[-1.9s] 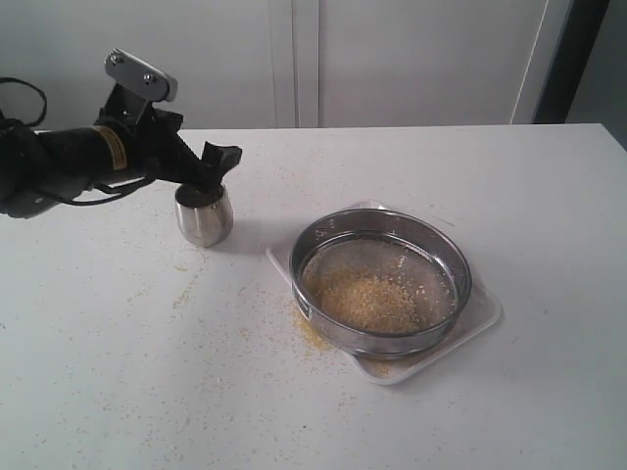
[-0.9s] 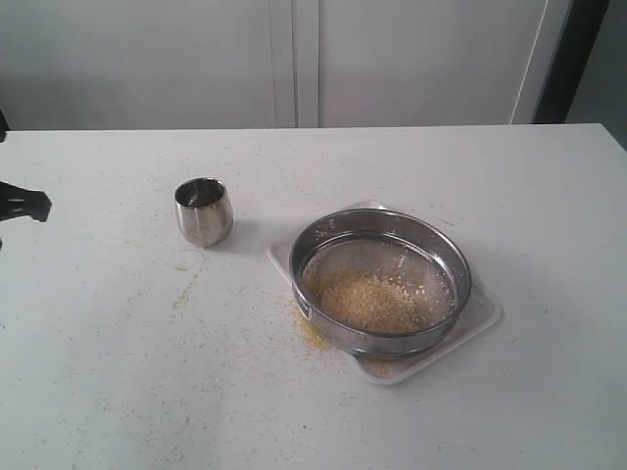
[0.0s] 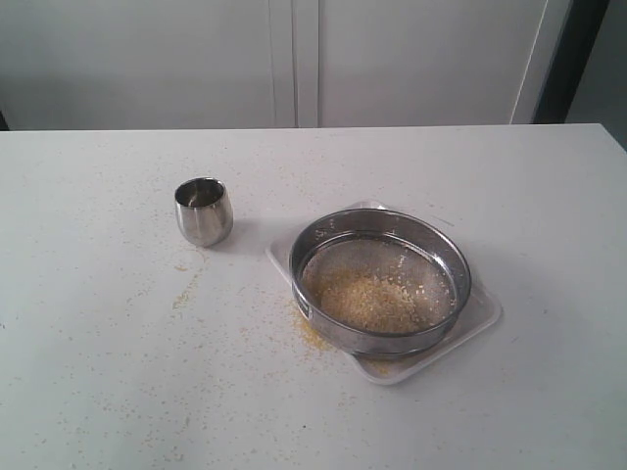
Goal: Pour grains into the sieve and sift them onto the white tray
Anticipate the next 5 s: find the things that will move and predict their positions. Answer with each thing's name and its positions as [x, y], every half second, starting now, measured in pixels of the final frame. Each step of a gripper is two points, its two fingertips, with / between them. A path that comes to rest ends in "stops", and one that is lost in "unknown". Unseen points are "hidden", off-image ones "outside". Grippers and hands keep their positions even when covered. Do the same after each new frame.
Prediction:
robot's right gripper: outside outside outside outside outside outside outside [523, 239]/[523, 239] [473, 236]/[474, 236] [429, 233]/[468, 221] [422, 243]/[456, 232]

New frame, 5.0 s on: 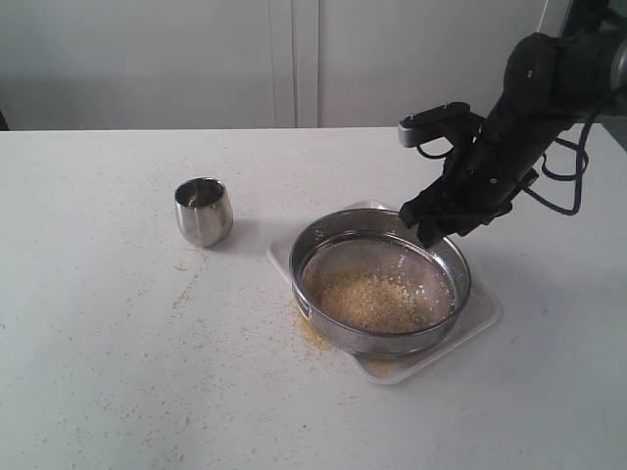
round metal sieve: [380, 281] [380, 281] [367, 285] [362, 280] [365, 279] [364, 270] [360, 274] [355, 275] [378, 249] [393, 236] [386, 236]
white rectangular tray: [383, 290] [383, 290] [370, 293] stops
robot's right gripper: [422, 243]/[456, 232] [418, 257]/[450, 246] [429, 251]/[433, 249] [424, 244]/[429, 243] [428, 236]/[433, 235] [425, 236]/[430, 235] [406, 245]/[423, 237] [410, 248]/[415, 246] [439, 223]/[443, 223] [451, 214]/[454, 214] [441, 209]/[444, 209]

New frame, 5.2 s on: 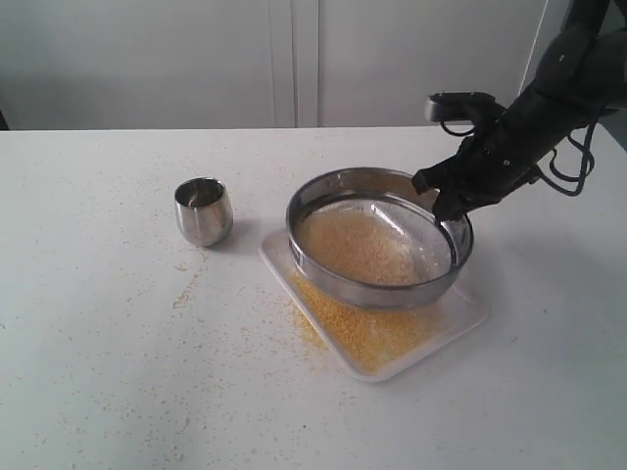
round metal sieve: [379, 238] [377, 233] [376, 229] [379, 236] [381, 235] [385, 258] [378, 234] [369, 241] [373, 268] [362, 224] [380, 264]
robot's right gripper: [437, 218]/[440, 218] [441, 216]/[444, 215] [438, 211]/[441, 211] [439, 218]/[442, 217] [431, 220]/[434, 219] [437, 211]/[440, 211] [427, 212]/[430, 211] [427, 221]/[430, 221] [418, 215]/[420, 213] [417, 202]/[420, 201] [424, 216]/[427, 215]

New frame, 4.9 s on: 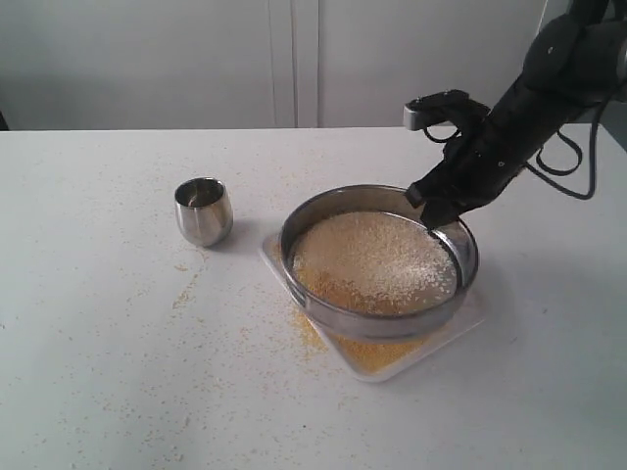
round metal sieve: [379, 261] [381, 274] [359, 233] [362, 255] [365, 246] [367, 238] [369, 237] [368, 222] [369, 224] [373, 245] [373, 257]
robot's right gripper: [428, 220]/[431, 220] [421, 222]/[423, 221] [414, 211]/[417, 211] [422, 224]/[425, 224] [420, 228]/[423, 227] [419, 211]/[422, 210] [422, 212]/[425, 212] [418, 215]/[420, 214] [422, 215]/[425, 215] [412, 192]/[415, 191] [430, 204]/[433, 204]

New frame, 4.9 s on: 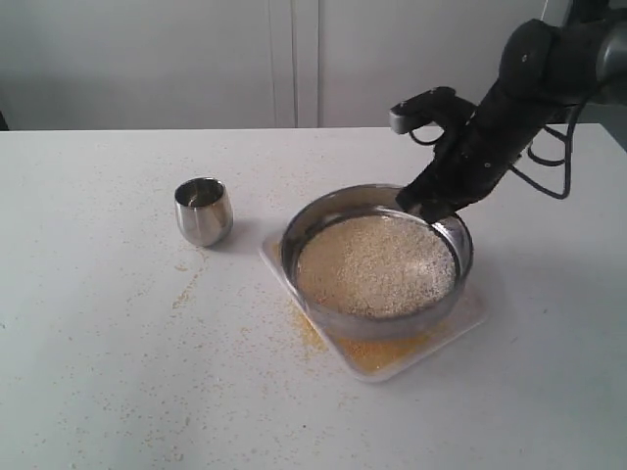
round metal sieve: [376, 261] [361, 241] [360, 234] [336, 249] [262, 285] [188, 322] [153, 350] [158, 352] stops
robot's right gripper: [425, 217]/[428, 216] [414, 207]/[417, 206] [420, 214]/[423, 213] [429, 213]/[432, 212] [375, 218]/[378, 217] [256, 258]/[259, 256] [212, 275]/[215, 273] [221, 285]/[224, 283] [213, 288]/[233, 273] [205, 275]/[229, 256] [236, 258]/[236, 257]

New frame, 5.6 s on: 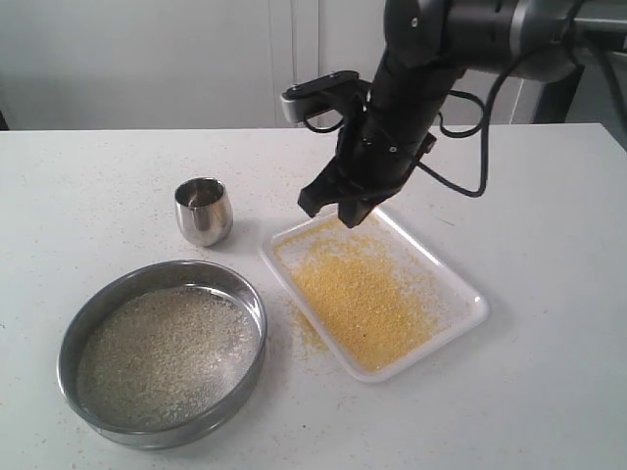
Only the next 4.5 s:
robot's right gripper: [345, 220]/[345, 220] [457, 190]/[457, 190] [543, 173]/[544, 173] [594, 163]/[594, 163] [621, 155]/[621, 155] outside outside outside outside outside

